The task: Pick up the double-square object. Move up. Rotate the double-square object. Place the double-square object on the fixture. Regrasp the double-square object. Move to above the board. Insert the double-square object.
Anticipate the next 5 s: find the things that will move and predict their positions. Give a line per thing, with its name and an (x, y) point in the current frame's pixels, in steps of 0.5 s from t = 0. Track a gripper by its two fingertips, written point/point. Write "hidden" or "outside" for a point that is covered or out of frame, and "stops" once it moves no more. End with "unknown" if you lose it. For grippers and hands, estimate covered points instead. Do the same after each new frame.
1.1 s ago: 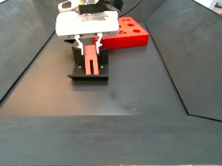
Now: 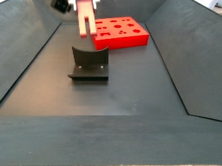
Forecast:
red two-pronged block: (86, 17) (84, 3) hidden hidden hidden hidden hidden hidden (104, 0) (104, 1) (103, 5)
gripper: (80, 13)/(94, 12) outside outside outside outside outside outside outside outside outside outside

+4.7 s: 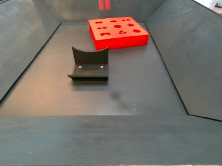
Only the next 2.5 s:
red two-pronged block: (104, 2) (102, 7) (103, 10) (104, 13) (104, 15) (102, 16)
gripper: outside (97, 2)/(106, 2) (98, 8)/(107, 7) (99, 12)/(107, 11) (99, 14)/(108, 12) (97, 14)/(106, 13)

